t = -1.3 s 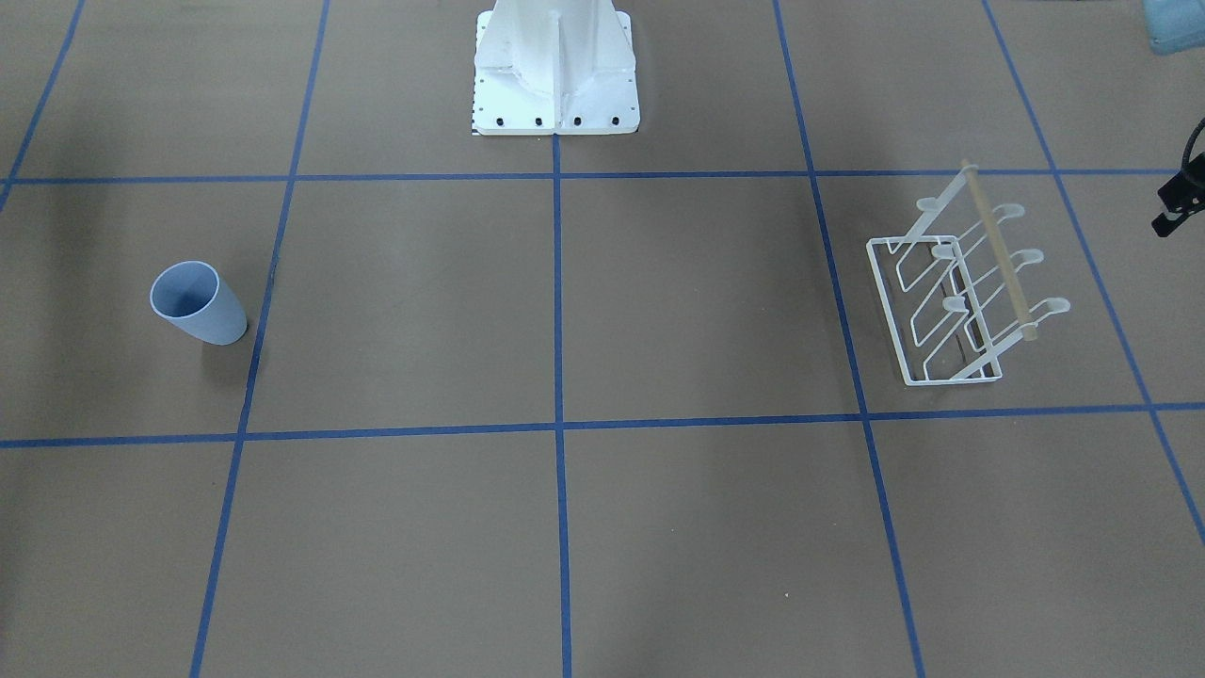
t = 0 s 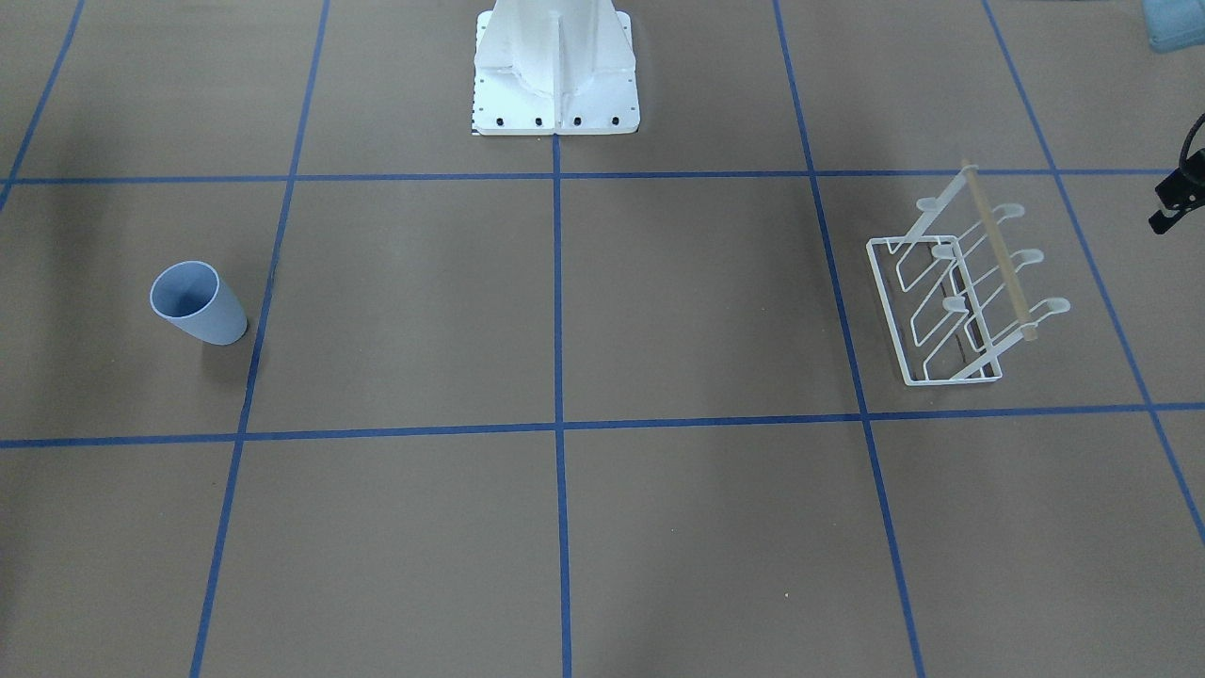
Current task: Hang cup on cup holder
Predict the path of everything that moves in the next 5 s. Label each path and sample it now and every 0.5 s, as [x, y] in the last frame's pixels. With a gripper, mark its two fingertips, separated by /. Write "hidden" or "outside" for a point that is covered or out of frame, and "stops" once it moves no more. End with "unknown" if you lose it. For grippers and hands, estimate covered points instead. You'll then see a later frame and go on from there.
robot's right gripper: outside outside outside [21, 263]/outside [115, 259]/[41, 287] [146, 257]/[77, 284] [176, 267]/[106, 291] [186, 276]/[115, 298] [186, 282]/[117, 302] [176, 290]/[133, 302] [156, 292]/[153, 293]

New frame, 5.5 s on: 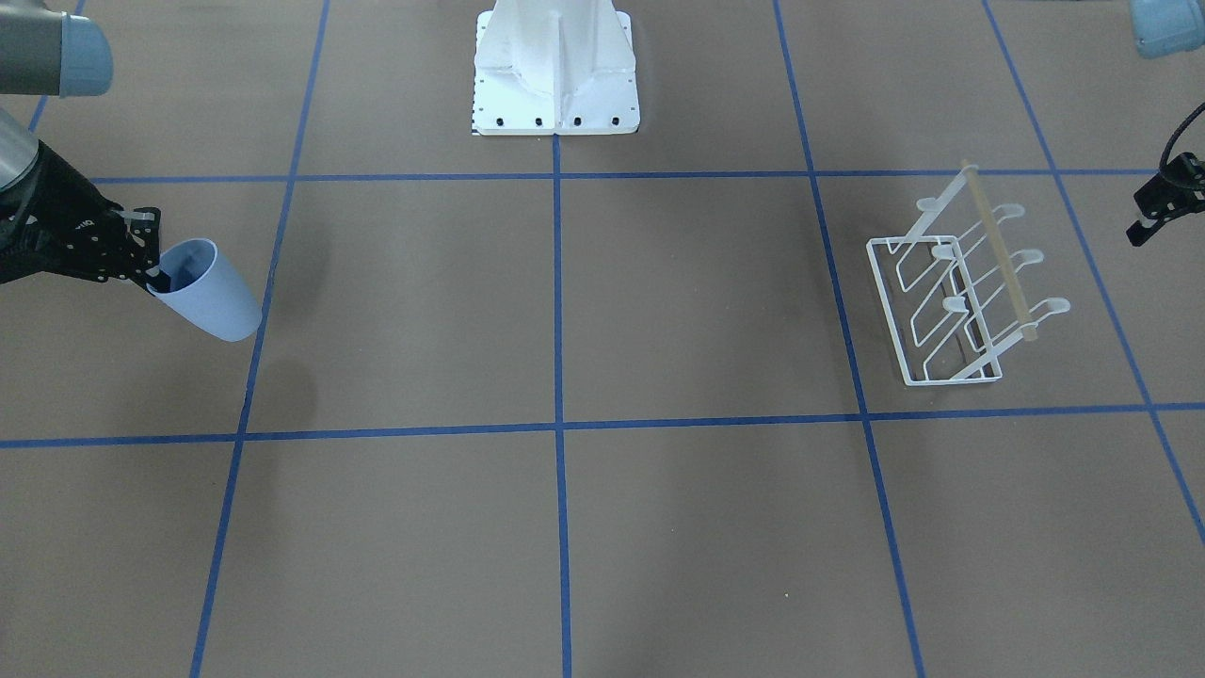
light blue cup: [207, 290] [295, 256] [384, 221] [466, 176] [520, 94] [528, 71] [535, 49] [542, 26] [547, 24] stops
robot's left gripper: outside/[1134, 241] [1101, 275]/[1027, 267] [932, 273]/[874, 262] [783, 245]/[742, 222] [670, 173]/[644, 142] [624, 124]/[616, 89] [625, 93]/[626, 56] [616, 71]/[630, 35] [599, 53]/[613, 18] [588, 38]/[600, 2] [582, 26]/outside
robot's right gripper: [157, 287]/[153, 289] [226, 289]/[223, 290] [330, 251]/[328, 253] [428, 177]/[426, 179] [477, 103]/[476, 105] [517, 46]/[516, 48] [514, 15]/[514, 18] [502, 27]/[502, 29] [508, 23]/[508, 25] stops

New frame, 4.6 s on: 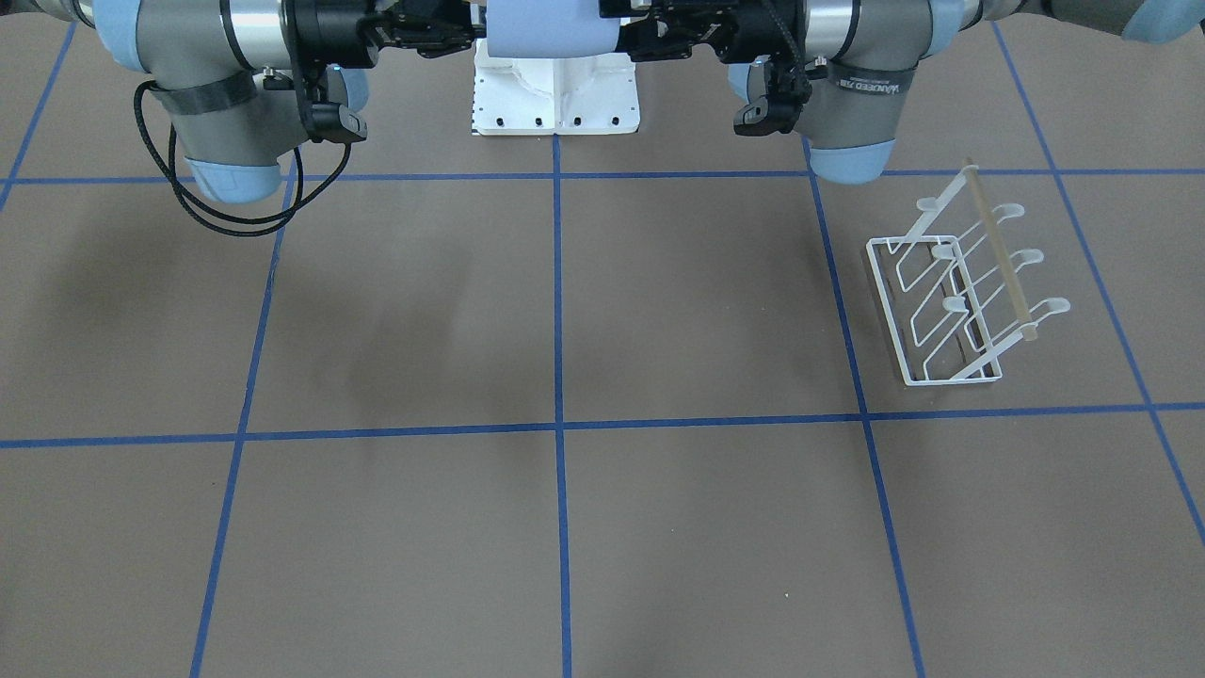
light blue cup: [552, 21] [555, 21] [558, 22] [572, 41] [625, 130] [698, 208] [834, 248] [924, 264] [981, 260] [993, 275] [991, 283]
robot's left gripper: [586, 35]/[598, 0] [581, 24]/outside [578, 22]/outside [596, 29]/[608, 0] [645, 113]/[649, 78] [726, 213]/[703, 187] [877, 266]/[824, 254] [962, 229]/[898, 221] [1024, 236]/[958, 235] [1041, 251]/[979, 253] [1027, 265]/[967, 266]
robot's right gripper: [514, 21]/[514, 23] [515, 22]/[515, 23] [510, 18]/[513, 26] [469, 10]/[483, 59] [375, 103]/[378, 168] [249, 218]/[230, 280] [171, 290]/[129, 339] [92, 319]/[35, 357] [41, 343]/outside outside outside

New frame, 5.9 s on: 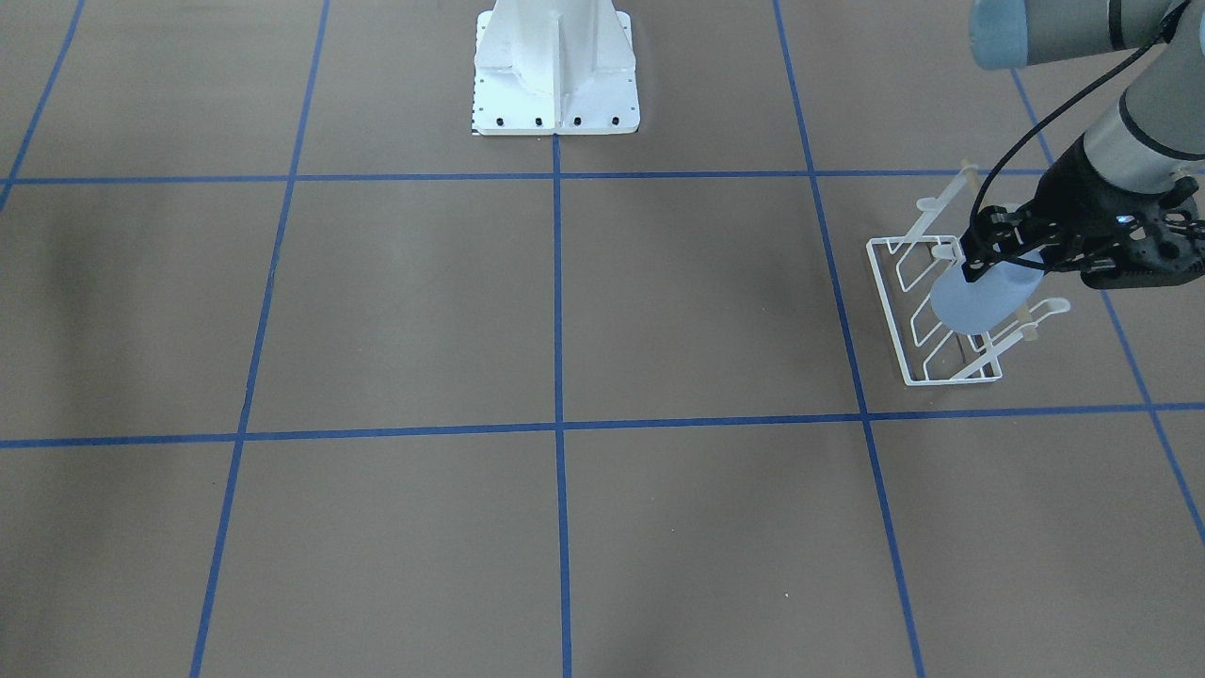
light blue cup: [985, 292] [975, 295] [966, 297] [956, 303] [942, 319] [925, 326] stops
robot's left gripper: [1025, 273]/[966, 275] [1019, 285]/[962, 286] [1008, 282]/[952, 283] [994, 282]/[939, 283] [991, 293]/[937, 295] [1002, 292]/[931, 293] [1031, 286]/[956, 280] [1203, 293]/[1113, 278] outside/[1186, 237] outside/[1168, 210] outside/[1157, 197]

